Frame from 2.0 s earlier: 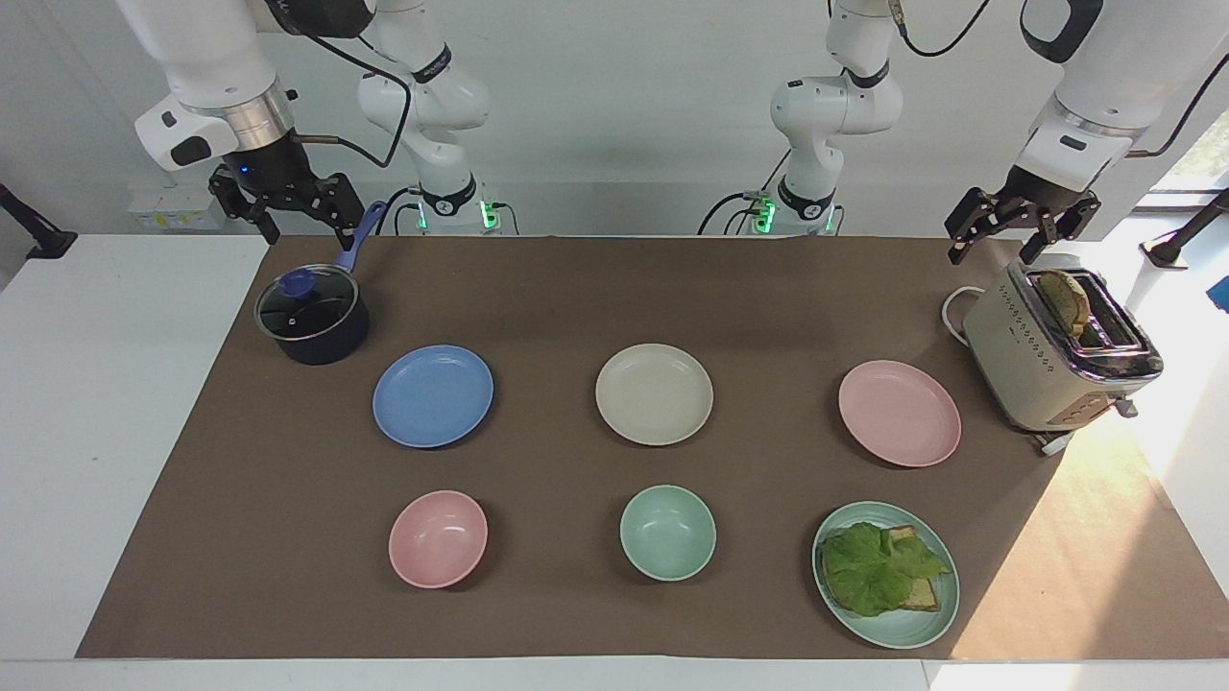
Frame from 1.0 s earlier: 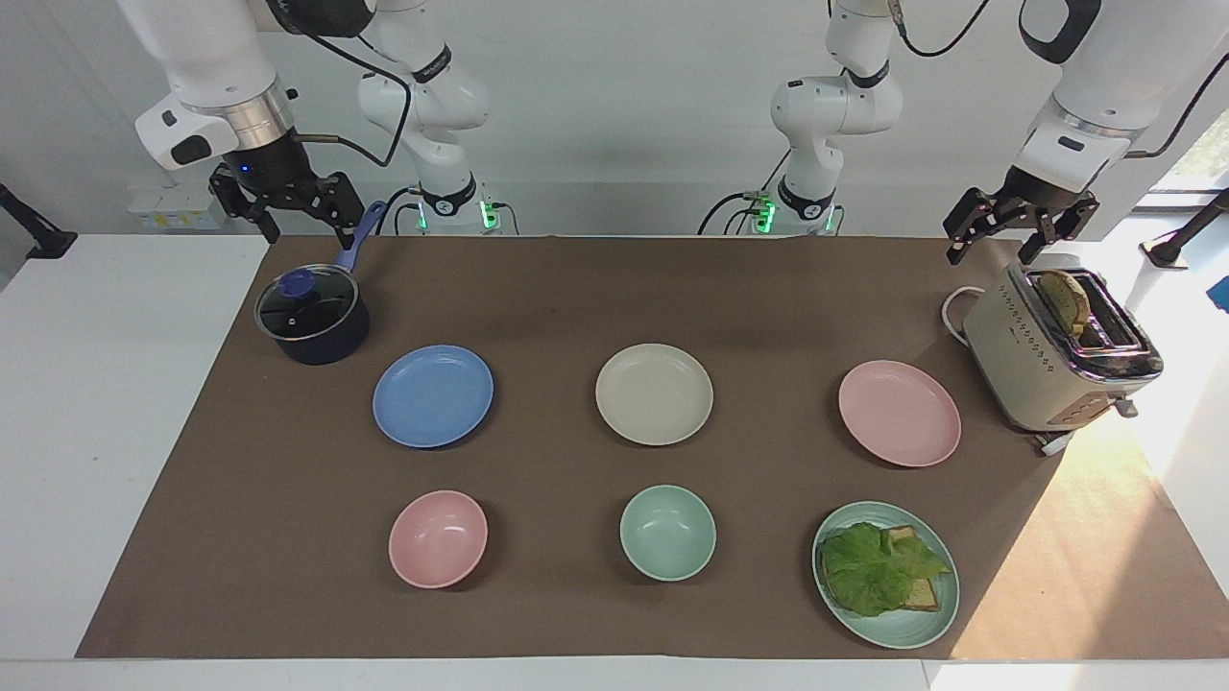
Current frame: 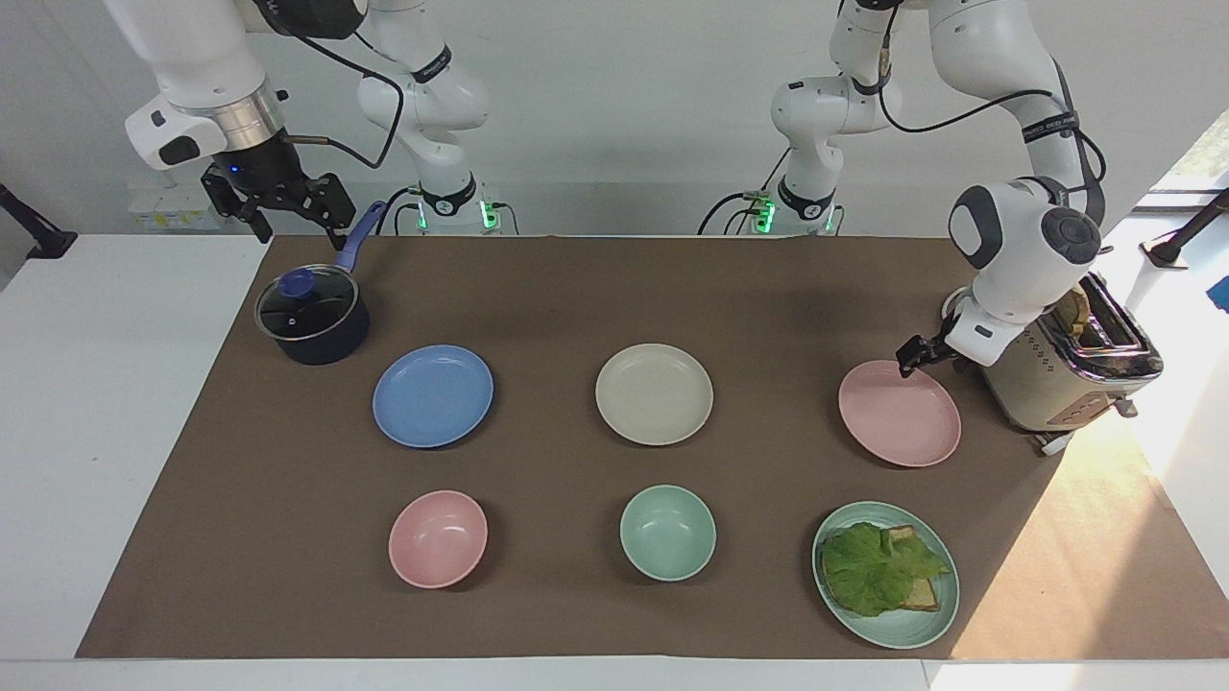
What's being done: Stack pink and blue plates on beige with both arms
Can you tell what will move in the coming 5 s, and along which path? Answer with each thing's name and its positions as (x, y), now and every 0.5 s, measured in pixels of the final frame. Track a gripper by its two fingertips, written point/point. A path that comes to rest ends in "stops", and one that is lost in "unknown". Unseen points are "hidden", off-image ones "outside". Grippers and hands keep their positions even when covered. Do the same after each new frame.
pink plate: (899, 413) (899, 413) (899, 413) (889, 400) (835, 385) (745, 391) (687, 393) (666, 393) (655, 392) stops
robot's left gripper: (909, 371)/(959, 366) (921, 395)/(967, 386) (917, 391)/(948, 385) (927, 379)/(931, 378) (913, 360)/(915, 359) (786, 360)/(788, 359) (735, 373)/(738, 372) (723, 378)/(760, 367) (780, 391)/(825, 375) (885, 381)/(939, 373) (913, 336)/(974, 332)
robot's right gripper: (269, 237)/(338, 244) (264, 236)/(332, 244) (258, 236)/(326, 245) (257, 236)/(325, 244) (257, 236)/(325, 244) (257, 236)/(325, 244) (257, 236)/(326, 244) (256, 245)/(324, 253) (272, 272)/(338, 280) (326, 347)/(382, 350) (344, 391)/(388, 391)

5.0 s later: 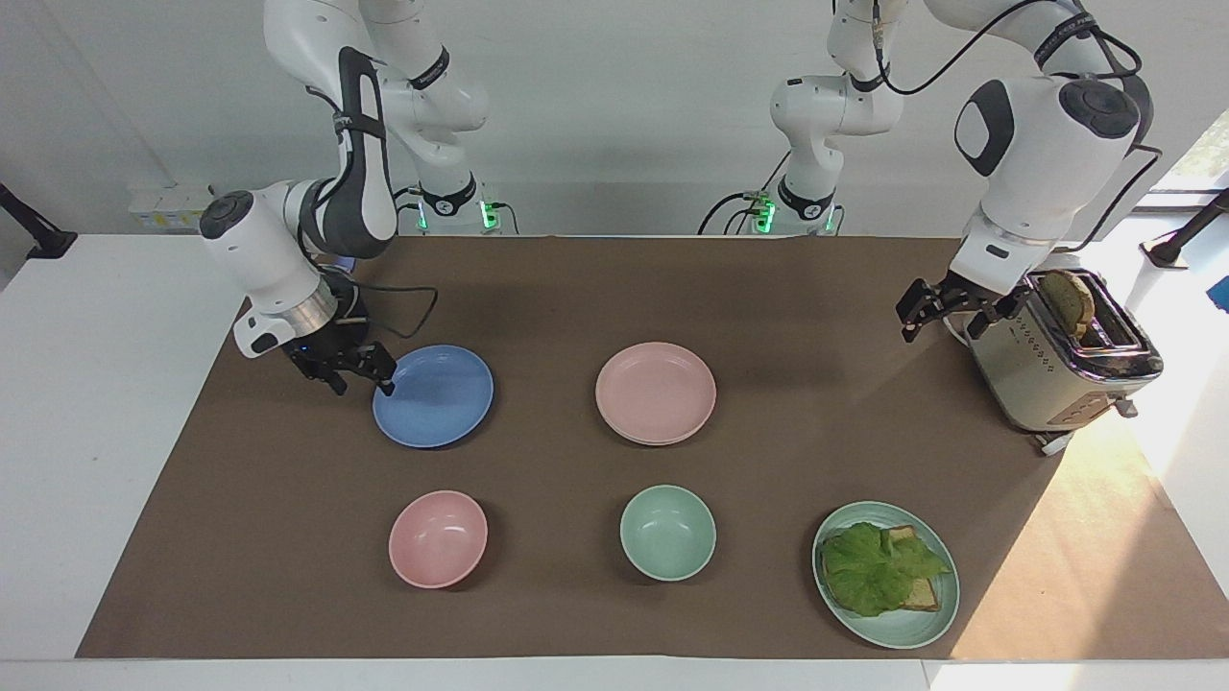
blue plate: (432, 395) (432, 395) (442, 399) (488, 390) (572, 374) (634, 370) (653, 375) stops
robot's left gripper: (913, 334)/(974, 330) (923, 290)/(988, 289) (930, 282)/(995, 281) (933, 281)/(998, 280) stops
robot's right gripper: (345, 392)/(388, 393) (367, 404)/(393, 404) (384, 402)/(386, 402) (426, 382)/(428, 381) (525, 366)/(527, 366) (585, 364)/(587, 364) (596, 375)/(600, 374) (580, 379)/(617, 376) (484, 367)/(538, 367) (349, 315)/(405, 324) (272, 257)/(337, 267)

